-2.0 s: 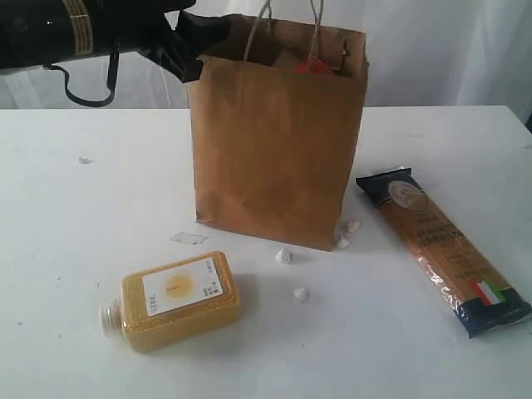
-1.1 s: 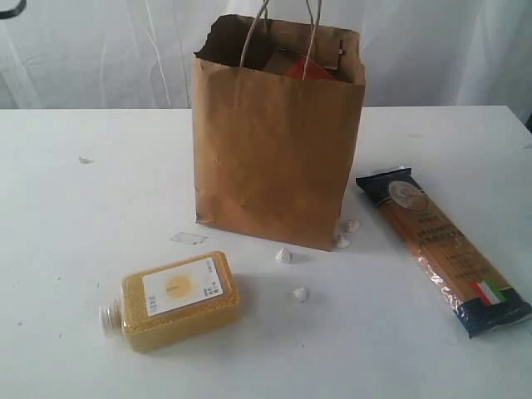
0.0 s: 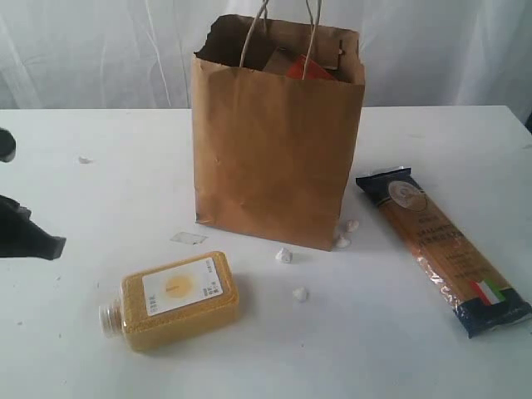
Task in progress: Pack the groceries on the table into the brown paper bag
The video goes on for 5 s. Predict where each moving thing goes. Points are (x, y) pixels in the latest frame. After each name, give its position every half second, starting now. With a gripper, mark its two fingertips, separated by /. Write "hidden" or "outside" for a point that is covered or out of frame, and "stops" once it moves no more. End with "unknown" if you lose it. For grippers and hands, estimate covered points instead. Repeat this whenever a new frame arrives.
yellow grain bottle: (175, 302) (175, 302) (175, 302) (175, 302) (175, 302) (175, 302) (175, 302) (175, 302) (175, 301) (175, 296) (145, 258)
robot's left gripper: (74, 165)/(77, 166) outside (5, 196)/(9, 198) (111, 160)/(116, 169) (123, 133)/(180, 187) (182, 184)/(201, 246) (194, 199)/(209, 264) (192, 202)/(202, 269) (188, 203)/(200, 269) (185, 208)/(202, 262) (154, 164)/(183, 215)

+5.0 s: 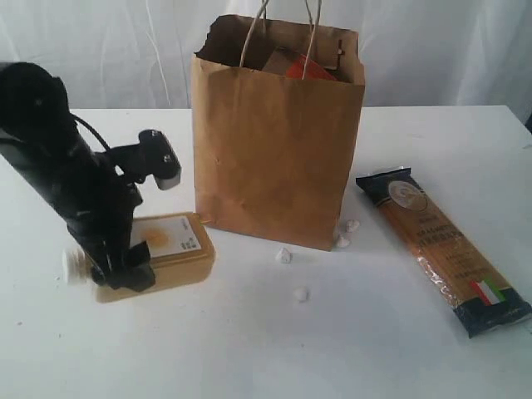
yellow grain bottle: (145, 258) (90, 117) hidden hidden (239, 3) (239, 4) (247, 5) (259, 12) (253, 19) (245, 24) (240, 27)
robot's left gripper: (154, 164)/(183, 215) outside/(138, 39) outside outside outside outside outside outside outside outside outside

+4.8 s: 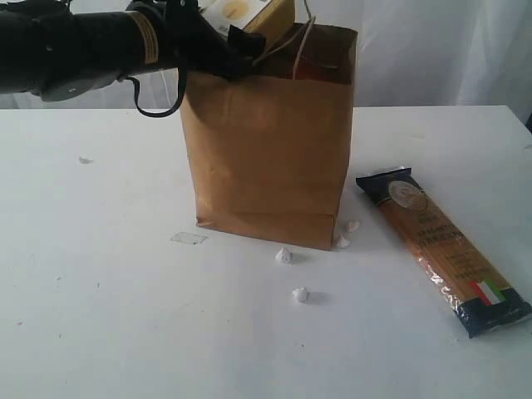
yellow grain bottle: (241, 27) (238, 27) (249, 20) (245, 51) (243, 63) stops
robot's left gripper: outside outside outside outside outside outside outside (13, 144)/(53, 175) (2, 185)/(5, 187) outside outside

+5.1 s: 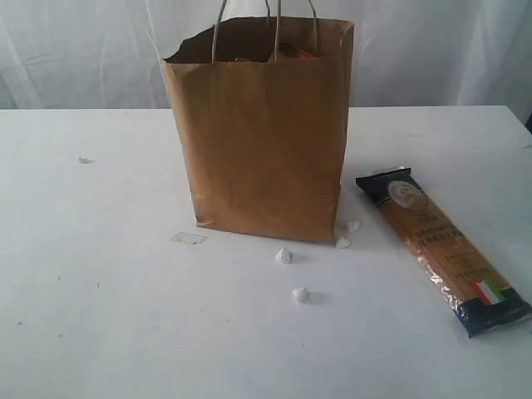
robot's right gripper: outside outside outside outside outside outside outside outside outside (390, 230)/(390, 229) (358, 228)/(368, 217)

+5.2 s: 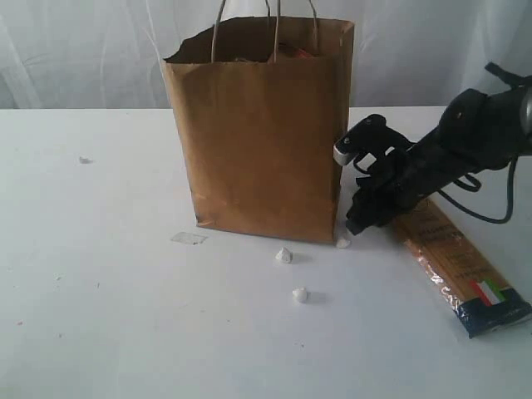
robot's right gripper: (349, 222)/(366, 207) (342, 230)/(358, 217) (344, 236)/(345, 235) (394, 261)/(395, 260) outside outside (294, 9)/(311, 11) outside (517, 114)/(517, 114) (399, 218)/(399, 218) (340, 270)/(362, 254)

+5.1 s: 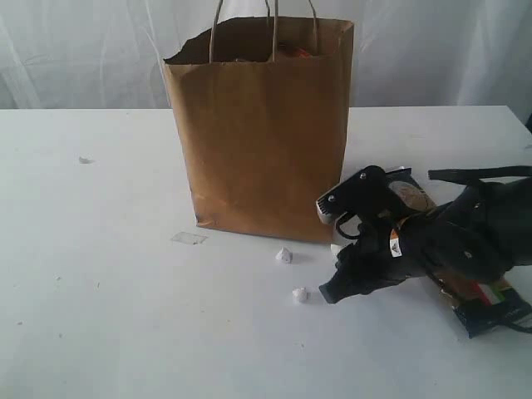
small white garlic clove: (338, 250) hidden hidden hidden (335, 239) (335, 239) hidden hidden hidden hidden hidden
robot's right gripper: (339, 273)/(362, 256) (319, 265)/(342, 250) (314, 262)/(336, 248) (330, 251)/(340, 245) (363, 262)/(363, 262) (387, 243)/(387, 243) (336, 239)/(367, 219) (323, 246)/(352, 226) (313, 249)/(341, 229) (329, 252)/(338, 245) (374, 280)/(382, 274)

